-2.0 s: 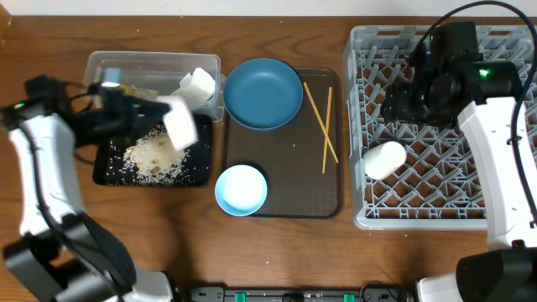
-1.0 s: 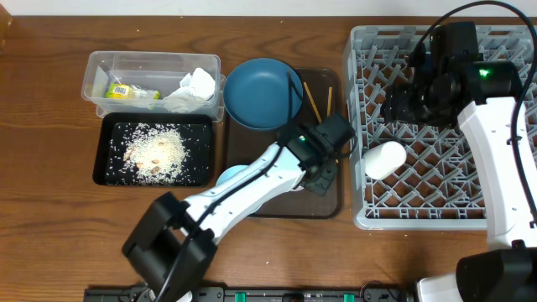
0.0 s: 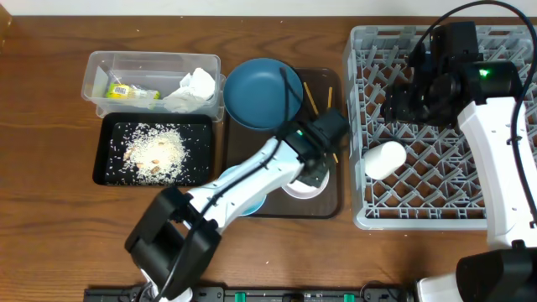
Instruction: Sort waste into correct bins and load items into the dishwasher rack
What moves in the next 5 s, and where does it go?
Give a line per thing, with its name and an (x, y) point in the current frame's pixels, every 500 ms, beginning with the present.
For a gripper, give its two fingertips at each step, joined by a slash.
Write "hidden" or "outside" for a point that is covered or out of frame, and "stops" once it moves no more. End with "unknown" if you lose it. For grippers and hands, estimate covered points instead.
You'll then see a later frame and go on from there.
robot's left gripper: (297, 166)/(307, 170) (248, 143)/(267, 142) (233, 142)/(253, 138) (229, 152)/(249, 146) (225, 162)/(251, 153) (231, 164)/(259, 155) (230, 167)/(260, 155) (238, 175)/(266, 162) (238, 175)/(266, 163) (205, 164)/(235, 153) (158, 154)/(187, 137)
robot's right gripper: (382, 110)/(412, 113) (367, 105)/(397, 106) (329, 108)/(358, 104) (316, 113)/(345, 109) (317, 112)/(346, 108) (319, 112)/(358, 107) (327, 111)/(367, 107) (328, 111)/(366, 107) (328, 112)/(366, 107) (294, 118)/(328, 109) (250, 164)/(269, 151)

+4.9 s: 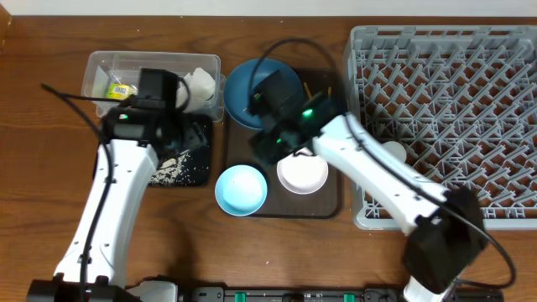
light blue bowl: (241, 190) (241, 190) (241, 190) (253, 153) (322, 90) (395, 47) (425, 42) (417, 53) (405, 61) (393, 74) (393, 74)
robot's left gripper: (164, 153)/(194, 137) (148, 155)/(177, 137) stops
robot's right gripper: (256, 156)/(276, 144) (254, 178)/(263, 171) (257, 175)/(257, 175) (275, 136)/(275, 136) (343, 77)/(343, 77) (435, 19)/(435, 19) (437, 36)/(437, 36) (436, 51)/(436, 51) (404, 62)/(425, 44) (380, 64)/(411, 42) (321, 115)/(348, 104)

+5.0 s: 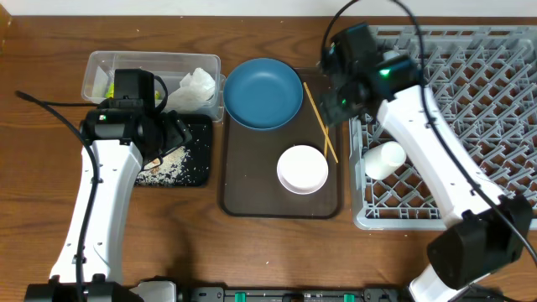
pale pink bowl: (302, 169) (302, 169) (303, 167) (298, 170) (292, 173) (302, 160) (319, 138) (457, 71) (447, 114) (429, 112) (417, 117)
robot's right gripper: (321, 115)/(348, 104) (307, 165)/(326, 158) (314, 174)/(328, 169) (314, 172)/(329, 167) (313, 163)/(322, 161) (312, 165)/(312, 165) (349, 129)/(349, 129) (466, 101)/(466, 101) (456, 107)/(456, 107) (432, 105)/(432, 105) (398, 113)/(412, 106)

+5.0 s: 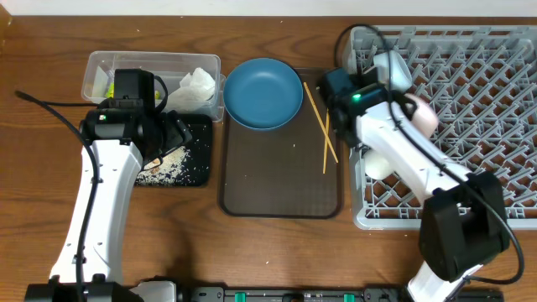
pale pink bowl: (417, 117) hidden hidden (404, 131) stops
dark blue plate: (263, 94) (263, 94) (263, 94) (262, 102) (265, 130) (301, 112) (426, 66) (480, 56) (486, 53) (486, 61) (478, 63)
robot's right gripper: (398, 113)/(412, 106) (373, 91)/(396, 83) (307, 81)/(329, 78) (291, 116)/(305, 115) (303, 127)/(303, 127) (331, 87)/(331, 87) (480, 52)/(480, 52) (513, 43)/(513, 43) (519, 25)/(519, 25) (509, 35)/(509, 35) (474, 43)/(482, 38)

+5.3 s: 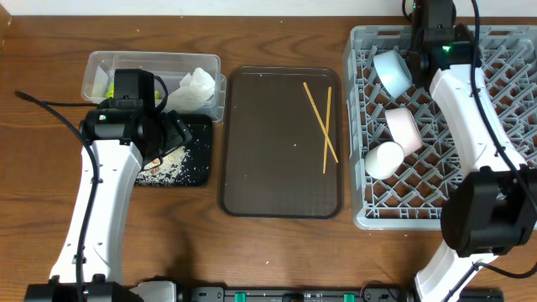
wooden chopstick: (321, 122) (321, 122) (321, 122) (321, 122) (321, 122) (321, 122) (321, 122) (321, 122) (318, 124) (317, 122) (329, 103)
robot's right gripper: (456, 55)/(474, 44) (445, 44)/(481, 28) (362, 47)/(411, 32) (318, 63)/(354, 54) (305, 105)/(322, 100) (311, 120)/(324, 116) (314, 126)/(325, 122) (315, 130)/(324, 125) (316, 130)/(323, 127) (320, 131)/(320, 131) (327, 91)/(327, 91)

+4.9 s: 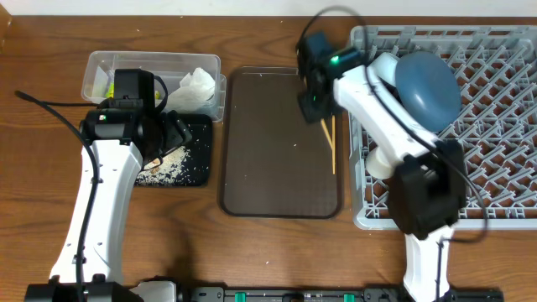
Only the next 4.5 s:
wooden chopstick: (317, 110) (377, 74) (375, 86) (366, 107) stops
wooden chopstick: (333, 130) (331, 130) (331, 130) (331, 130) (331, 130) (331, 130) (328, 130) (330, 125) (358, 99) (381, 77)
robot's right gripper: (320, 108)/(320, 108) (378, 80)/(378, 80) (374, 86)/(379, 85) (358, 86)/(371, 84) (315, 106)/(332, 103) (318, 128)/(333, 126) (324, 133)/(328, 132) (324, 133)/(324, 133) (338, 89)/(338, 89) (379, 80)/(379, 80)

